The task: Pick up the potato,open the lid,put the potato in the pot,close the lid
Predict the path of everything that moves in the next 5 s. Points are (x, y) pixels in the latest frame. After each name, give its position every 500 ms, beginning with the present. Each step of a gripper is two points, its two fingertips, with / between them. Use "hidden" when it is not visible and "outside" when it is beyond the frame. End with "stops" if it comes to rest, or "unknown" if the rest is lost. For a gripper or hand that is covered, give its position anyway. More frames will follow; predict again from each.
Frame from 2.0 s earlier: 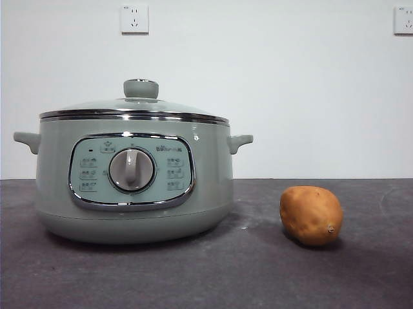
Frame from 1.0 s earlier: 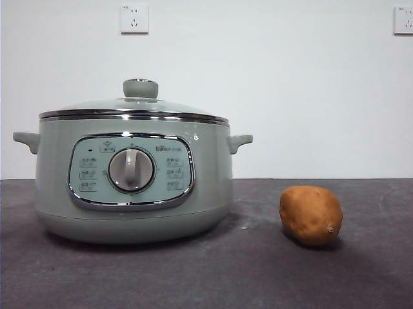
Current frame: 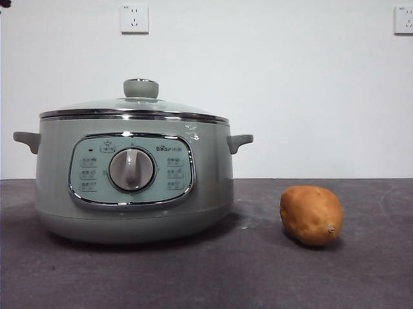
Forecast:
orange-brown potato: (311, 216) (311, 216) (311, 215) (321, 201) (364, 129) (387, 88) (386, 87) (377, 84) (305, 53) (207, 57) (151, 123)
left gripper: (0, 13)/(10, 5) outside outside outside (55, 41)/(93, 12) (118, 58)/(157, 40) (126, 93)/(161, 84) (125, 91)/(158, 84) outside outside outside
right gripper: outside (327, 55)/(393, 92) (276, 169)/(343, 174) (291, 190)/(348, 187) (334, 132)/(379, 126) (358, 91)/(398, 87) (356, 91)/(397, 86) (346, 85)/(389, 82) (278, 47)/(328, 61) (183, 50)/(230, 66) (132, 121)/(170, 127)

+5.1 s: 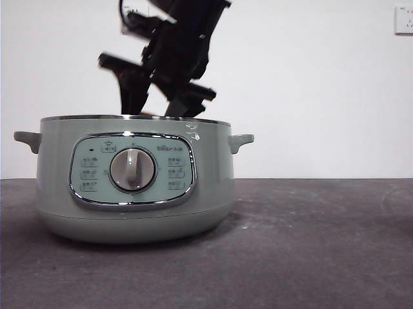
glass pot lid with knob: hidden hidden (71, 3) (112, 70) (133, 94) (134, 99) (139, 106) stops
left gripper: outside outside outside (111, 41)/(143, 45) (130, 70)/(161, 72) (130, 78)/(162, 79) (130, 93)/(165, 88) (124, 94)/(166, 88) outside outside outside
right gripper: (128, 132)/(166, 136) (125, 161)/(169, 165) (161, 30)/(211, 46) outside outside outside outside outside outside outside outside

